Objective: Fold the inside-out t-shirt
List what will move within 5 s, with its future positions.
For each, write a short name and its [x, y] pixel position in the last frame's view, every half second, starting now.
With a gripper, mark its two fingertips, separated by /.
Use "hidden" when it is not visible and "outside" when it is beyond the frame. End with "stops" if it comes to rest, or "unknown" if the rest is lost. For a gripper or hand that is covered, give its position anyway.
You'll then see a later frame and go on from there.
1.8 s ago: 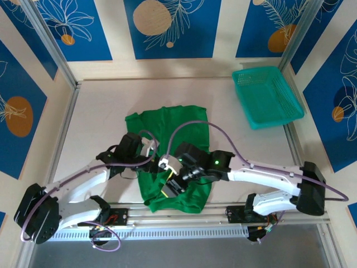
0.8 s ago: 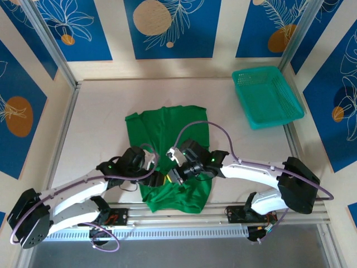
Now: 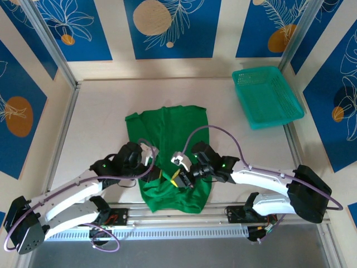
robot's left gripper: [161, 173]/[161, 173] [165, 167]/[165, 167] [167, 166]/[167, 166] [167, 166]/[167, 166] [166, 163]/[166, 163] [165, 160]/[165, 160] [162, 136]/[162, 136] [174, 127]/[174, 127] [175, 129]/[175, 129] [178, 131]/[178, 131] [178, 131]/[178, 131]
robot's right gripper: [172, 181]/[173, 179] [165, 197]/[164, 186] [165, 185]/[164, 175] [163, 183]/[163, 182] [165, 200]/[165, 199] [160, 206]/[160, 206] [167, 173]/[167, 172] [188, 157]/[188, 157] [187, 156]/[191, 145] [196, 145]/[207, 146] [192, 138]/[198, 139]

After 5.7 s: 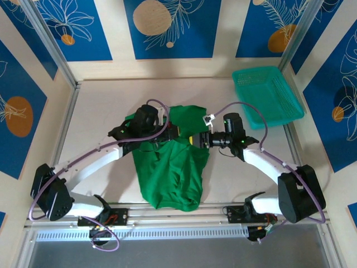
green t-shirt: [169, 155] [169, 155] [169, 155] [169, 155] [169, 155] [169, 155] [169, 151] [170, 143] [169, 138] [169, 136] [165, 129]
robot's left gripper: [178, 131]/[178, 131] [169, 132]/[169, 132] [157, 136]/[157, 135] [141, 140]/[149, 137] [159, 147]/[167, 149] [191, 184]/[196, 198] [199, 184]/[199, 185] [201, 142]/[202, 142] [202, 136]/[203, 136] [198, 131]/[199, 131] [176, 103]/[177, 103]
robot's right gripper: [190, 139]/[196, 137] [184, 148]/[184, 148] [148, 170]/[148, 170] [141, 174]/[146, 169] [203, 159]/[212, 161] [225, 150]/[232, 155] [225, 151]/[232, 157] [211, 158]/[225, 165] [191, 179]/[205, 180] [185, 178]/[191, 178] [195, 140]/[196, 140]

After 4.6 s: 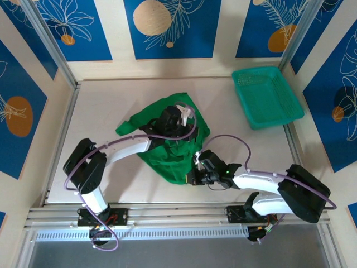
green t-shirt: [169, 136] [166, 131] [171, 143] [170, 120] [175, 68] [173, 89] [172, 111] [171, 126] [170, 131] [174, 140] [182, 149]
robot's left gripper: [198, 130]/[198, 130] [169, 94]/[170, 94] [149, 92]/[149, 92] [148, 74]/[148, 74] [140, 47]/[141, 47] [140, 155]/[147, 155] [140, 142]/[151, 139] [153, 155]/[153, 155] [150, 177]/[154, 177] [143, 150]/[156, 148] [157, 155]/[167, 155]
robot's right gripper: [188, 178]/[188, 178] [201, 130]/[201, 130] [204, 124]/[205, 123] [213, 79]/[213, 79] [216, 45]/[216, 44] [202, 153]/[208, 149] [179, 146]/[187, 143] [179, 156]/[181, 156] [189, 172]/[196, 172] [176, 153]/[182, 153] [195, 166]/[204, 166]

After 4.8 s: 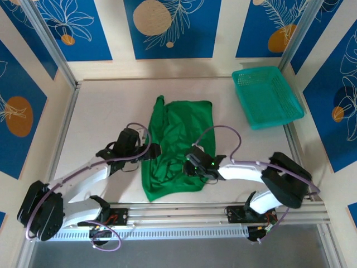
green t-shirt: [179, 147] [186, 152] stops
robot's left gripper: [150, 151]/[160, 150] [173, 157]/[180, 159] [176, 166]/[176, 166] [167, 171]/[167, 171] [173, 159]/[179, 163] [180, 161]/[180, 161] [170, 167]/[176, 172] [171, 161]/[175, 163] [181, 164]/[181, 164] [180, 151]/[180, 151] [178, 153]/[178, 153]
robot's right gripper: [187, 167]/[192, 167] [198, 153]/[208, 153] [202, 155]/[202, 155] [209, 156]/[214, 157] [195, 152]/[202, 151] [200, 151]/[200, 151] [191, 158]/[197, 157] [183, 167]/[190, 163] [185, 176]/[185, 176] [188, 191]/[190, 186] [185, 165]/[192, 161]

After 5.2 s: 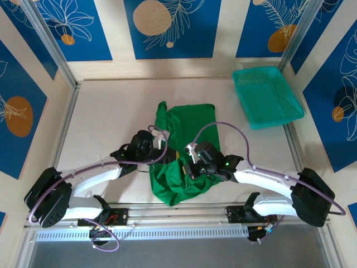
robot's left gripper: [178, 155]/[178, 155] [161, 167]/[166, 168] [167, 171]/[172, 173] [169, 166]/[175, 168] [182, 150]/[182, 150] [169, 162]/[174, 162] [166, 176]/[171, 177] [163, 178]/[163, 178] [162, 179]/[162, 179] [163, 177]/[163, 177] [160, 175]/[160, 175]
robot's right gripper: [186, 167]/[186, 167] [191, 172]/[195, 172] [185, 167]/[191, 164] [183, 183]/[183, 183] [178, 184]/[178, 182] [181, 175]/[187, 168] [179, 173]/[181, 173] [193, 169]/[193, 169] [168, 177]/[173, 174] [164, 172]/[168, 171] [173, 165]/[173, 165]

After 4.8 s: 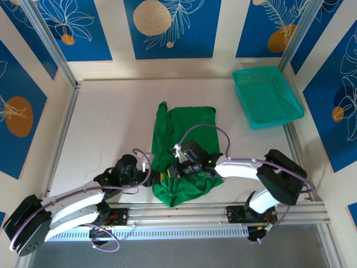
robot's left gripper: [162, 175]/[163, 176] [160, 175]/[160, 175] [164, 173]/[164, 173] [166, 172]/[166, 172] [165, 172]/[166, 172] [154, 172]/[157, 172] [155, 170]/[157, 170] [151, 169]/[155, 169] [158, 166]/[158, 166] [160, 162]/[165, 162] [164, 161]/[167, 161]
robot's right gripper: [169, 172]/[170, 172] [170, 170]/[174, 169] [166, 175]/[171, 175] [167, 167]/[171, 166] [168, 168]/[168, 168] [170, 167]/[171, 167] [160, 172]/[164, 170] [164, 171]/[165, 171] [167, 164]/[167, 164] [174, 166]/[174, 166] [171, 169]/[175, 167]

